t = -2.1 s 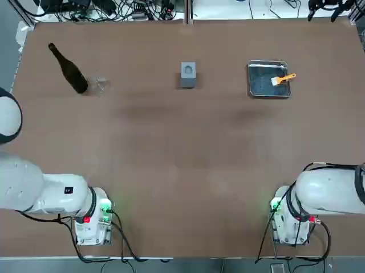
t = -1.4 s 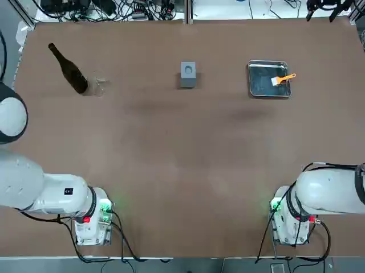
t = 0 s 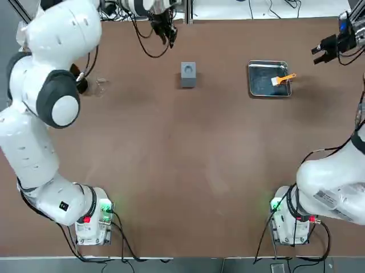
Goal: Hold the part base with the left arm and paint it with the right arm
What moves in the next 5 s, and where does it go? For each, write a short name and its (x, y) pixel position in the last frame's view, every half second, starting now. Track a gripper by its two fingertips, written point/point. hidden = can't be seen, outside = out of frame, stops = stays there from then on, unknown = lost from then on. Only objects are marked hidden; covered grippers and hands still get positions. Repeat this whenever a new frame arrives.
orange-handled paintbrush: (282, 79) (282, 79) (282, 79) (282, 79) (282, 79) (282, 79) (282, 79) (283, 75) (292, 61) (291, 55) (288, 65)
left gripper: (165, 44)/(172, 48) (175, 58)/(180, 56) (178, 67)/(184, 63) (176, 70)/(180, 65) (173, 71)/(177, 66) (175, 74)/(178, 68) (177, 73)/(181, 67) (179, 72)/(182, 67) stops
right gripper: (312, 52)/(314, 63) (304, 60)/(304, 70) (297, 67)/(296, 77) (296, 68)/(295, 78) (293, 70)/(293, 78) (291, 72)/(291, 78) (290, 74)/(291, 76) (293, 69)/(293, 72) (301, 51)/(303, 53) (298, 42)/(300, 43) (293, 53)/(295, 54)

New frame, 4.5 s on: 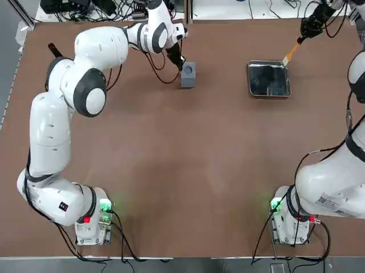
orange-handled paintbrush: (291, 55) (288, 65) (284, 71) (275, 73) (261, 74) (252, 73) (262, 76) (270, 75) (280, 76) (288, 47) (265, 39)
right gripper: (298, 42)/(300, 43) (293, 53)/(295, 54) (287, 60)/(289, 61) (277, 61)/(280, 62) (264, 62)/(266, 63) (254, 62)/(256, 64) (266, 65)/(268, 66) (274, 64)/(276, 65) (284, 64)/(286, 65) (291, 35)/(294, 36) (270, 27)/(272, 29)

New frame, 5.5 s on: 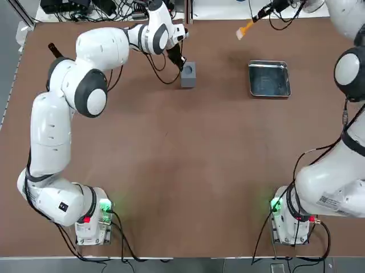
orange-handled paintbrush: (245, 30) (230, 38) (215, 47) (206, 56) (204, 64) (201, 72) (202, 76) (204, 80) (204, 78) (203, 72) (204, 59)
right gripper: (253, 19)/(254, 22) (238, 30)/(239, 33) (223, 42)/(224, 44) (215, 53)/(216, 56) (213, 60)/(213, 64) (209, 68)/(210, 71) (210, 72)/(211, 75) (212, 76)/(213, 79) (213, 73)/(213, 77) (212, 68)/(212, 71) (213, 55)/(213, 58)

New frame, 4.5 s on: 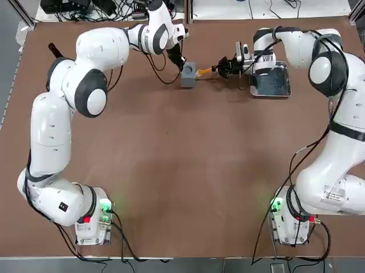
orange-handled paintbrush: (203, 72) (204, 59) (210, 49) (237, 54) (264, 59) (285, 66) (284, 79) stops
left gripper: (181, 71)/(185, 65) (181, 71)/(185, 65) (181, 71)/(185, 65) (181, 71)/(185, 65) (181, 71)/(185, 65) (181, 71)/(185, 65) (181, 71)/(185, 65) (181, 69)/(185, 63) (173, 59)/(178, 54) (140, 40)/(149, 40) (106, 22)/(121, 25)
right gripper: (212, 68)/(212, 71) (213, 55)/(213, 58) (219, 46)/(219, 49) (246, 49)/(247, 52) (273, 53)/(275, 56) (294, 59)/(296, 62) (293, 71)/(294, 74) (294, 73)/(295, 76) (294, 72)/(296, 77) (296, 70)/(299, 77) (298, 68)/(303, 77)

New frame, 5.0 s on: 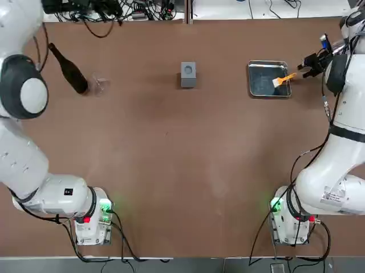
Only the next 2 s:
left gripper: (106, 22)/(121, 25) (69, 16)/(87, 19) (40, 11)/(60, 14) outside outside
right gripper: (298, 68)/(303, 77) (312, 50)/(322, 57) (324, 33)/(338, 38) (323, 21)/(343, 25) (322, 8)/(347, 11)

